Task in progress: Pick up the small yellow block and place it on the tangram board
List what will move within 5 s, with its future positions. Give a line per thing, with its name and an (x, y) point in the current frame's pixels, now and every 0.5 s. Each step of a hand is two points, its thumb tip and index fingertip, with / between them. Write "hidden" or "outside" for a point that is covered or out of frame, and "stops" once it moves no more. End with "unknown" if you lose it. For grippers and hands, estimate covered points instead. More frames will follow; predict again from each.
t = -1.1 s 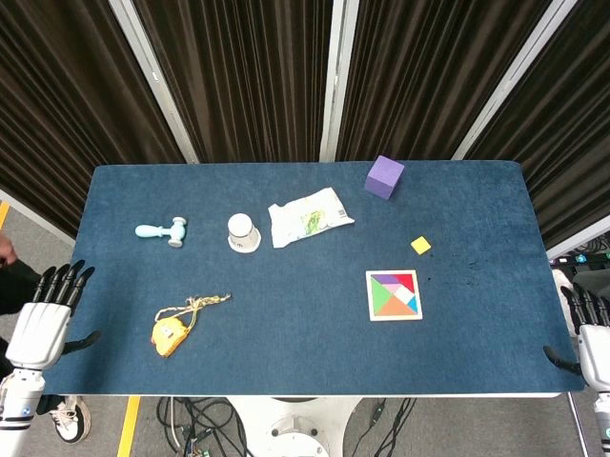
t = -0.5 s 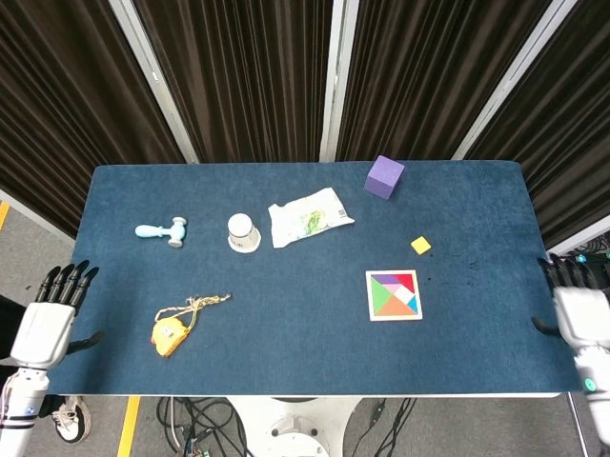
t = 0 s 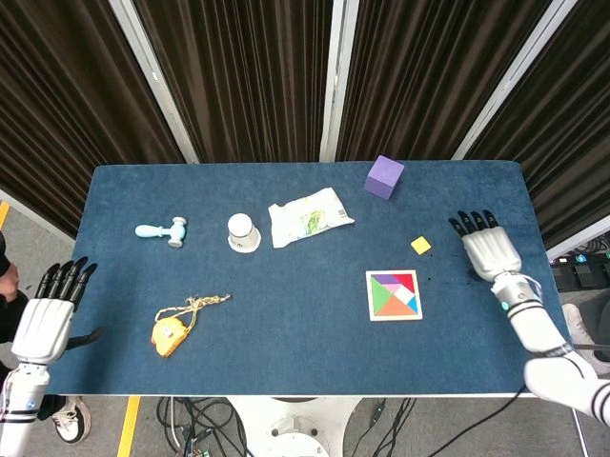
small yellow block: (420, 246) (420, 246) (420, 246) (420, 246) (420, 246) (421, 248) (423, 248) (413, 268) (409, 292) (403, 294) (402, 293)
right robot hand: (470, 273)/(450, 219) (437, 258)/(419, 218) (426, 251)/(411, 217) (422, 250)/(407, 221) (422, 250)/(411, 230) (423, 251)/(414, 233) (425, 251)/(417, 233) (416, 272)/(405, 252) (413, 295)/(399, 276) (407, 297)/(392, 277) (406, 296)/(391, 275)

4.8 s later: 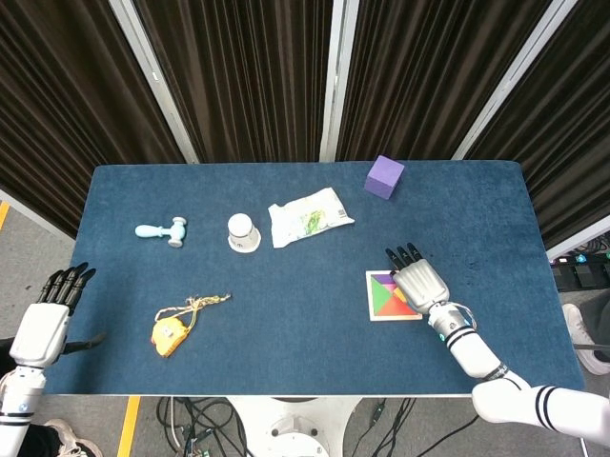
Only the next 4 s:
right robot hand: (406, 296)/(392, 276) (406, 296)/(390, 274) (406, 296)/(383, 261) (406, 292)/(383, 257) (414, 297)/(394, 267) (419, 301)/(400, 274) (419, 303)/(400, 276) (431, 303)/(413, 264) (451, 303)/(434, 247)

